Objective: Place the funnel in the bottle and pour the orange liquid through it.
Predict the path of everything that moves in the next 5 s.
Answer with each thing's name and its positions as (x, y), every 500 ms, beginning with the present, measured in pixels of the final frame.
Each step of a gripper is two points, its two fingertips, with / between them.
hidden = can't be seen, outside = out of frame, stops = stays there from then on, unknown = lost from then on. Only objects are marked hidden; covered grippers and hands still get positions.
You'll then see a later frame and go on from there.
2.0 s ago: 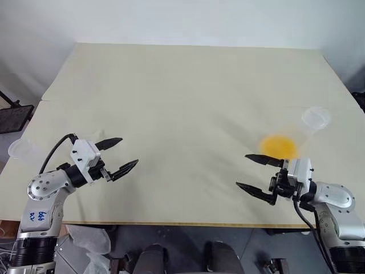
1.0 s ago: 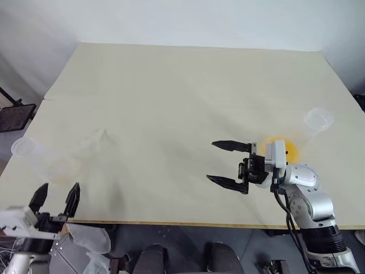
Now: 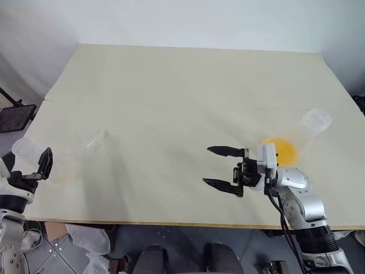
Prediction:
small translucent conical bottle: (46, 162) (47, 160) (111, 125) (205, 142) (209, 139) (207, 134) (206, 134) stops
left gripper: (13, 151)/(50, 147) (21, 147)/(47, 143) (100, 103)/(116, 112) (211, 121)/(216, 138) (217, 120)/(223, 140) (193, 124)/(202, 144) (139, 140)/(155, 156) (84, 157)/(108, 167) (65, 161)/(92, 167) (75, 149)/(100, 153) (85, 137)/(108, 139)
right gripper: (207, 148)/(202, 179) (207, 148)/(201, 178) (237, 150)/(227, 179) (275, 159)/(255, 183) (278, 159)/(254, 182) (267, 153)/(245, 177) (250, 148)/(232, 173) (234, 142)/(220, 169) (227, 140)/(215, 168) (228, 142)/(216, 169) (228, 143)/(216, 169)

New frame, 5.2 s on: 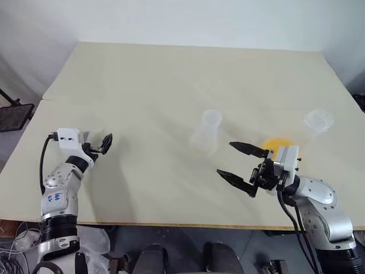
clear funnel: (94, 140) (94, 139) (95, 138) (145, 96) (190, 97) (209, 107) (214, 110) (213, 110) (209, 110) stops
left gripper: (89, 132)/(112, 134) (92, 131)/(106, 132) (96, 129)/(100, 130) (151, 95)/(153, 98) (195, 99)/(196, 103) (211, 109)/(211, 114) (210, 99)/(209, 118) (189, 96)/(190, 123) (154, 118)/(163, 140) (151, 129)/(161, 151) (154, 134)/(165, 156)
right gripper: (229, 143)/(216, 170) (230, 142)/(217, 169) (232, 142)/(218, 168) (260, 139)/(239, 163) (276, 146)/(249, 163) (275, 148)/(247, 164) (288, 143)/(256, 157) (322, 141)/(285, 148) (359, 159)/(322, 158) (343, 142)/(311, 141) (326, 124)/(297, 124)

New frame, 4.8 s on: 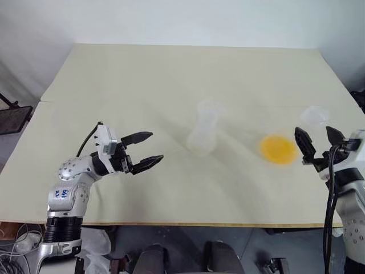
large clear conical flask: (293, 138) (293, 138) (292, 136) (287, 129) (282, 122) (266, 111) (253, 103) (265, 89) (264, 81) (263, 76) (260, 72)
left gripper: (153, 134)/(164, 156) (156, 134)/(167, 156) (156, 131)/(168, 153) (157, 129)/(169, 152) (158, 127)/(171, 151) (160, 127)/(172, 150) (162, 128)/(175, 151) (164, 126)/(176, 148) (170, 124)/(182, 148) stops
right gripper: (326, 126)/(297, 127) (327, 122)/(298, 119) (317, 116)/(288, 114) (307, 107)/(281, 106) (298, 97)/(274, 98) (276, 84)/(254, 92) (251, 77)/(230, 94) (246, 66)/(233, 93) (237, 68)/(229, 93) (231, 69)/(226, 93) (225, 72)/(224, 95)

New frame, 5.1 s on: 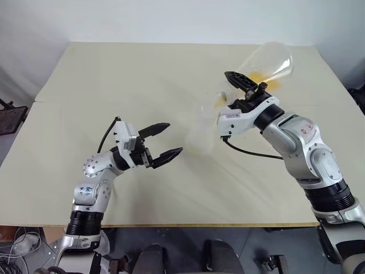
large clear conical flask: (259, 71) (259, 70) (258, 67) (258, 65) (256, 65) (256, 64) (256, 63) (256, 62) (257, 59) (258, 56) (256, 60)
left gripper: (171, 124)/(183, 148) (170, 124)/(183, 147) (171, 123)/(184, 147) (170, 123)/(184, 147) (170, 122)/(184, 145) (170, 118)/(184, 142) (172, 112)/(186, 138) (172, 112)/(186, 138) (173, 113)/(187, 138) stops
right gripper: (224, 73)/(223, 96) (221, 74)/(221, 97) (219, 73)/(220, 96) (219, 71)/(219, 94) stops

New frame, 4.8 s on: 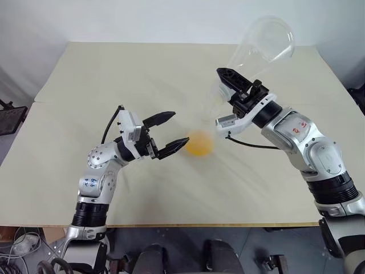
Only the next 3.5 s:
large clear conical flask: (259, 54) (253, 68) (264, 76) (304, 117) (315, 132) (318, 139) (322, 143) (329, 146)
left gripper: (176, 112)/(190, 138) (175, 113)/(189, 138) (174, 113)/(188, 138) (174, 114)/(188, 139) (171, 115)/(185, 140) (168, 116)/(181, 141) (153, 123)/(166, 146) (133, 135)/(146, 155)
right gripper: (217, 69)/(220, 91) (216, 74)/(215, 97) (262, 51)/(237, 69) (330, 89)/(302, 91) (352, 97)/(331, 96) (361, 93)/(349, 92) (331, 100)/(321, 102) (262, 144)/(249, 172)

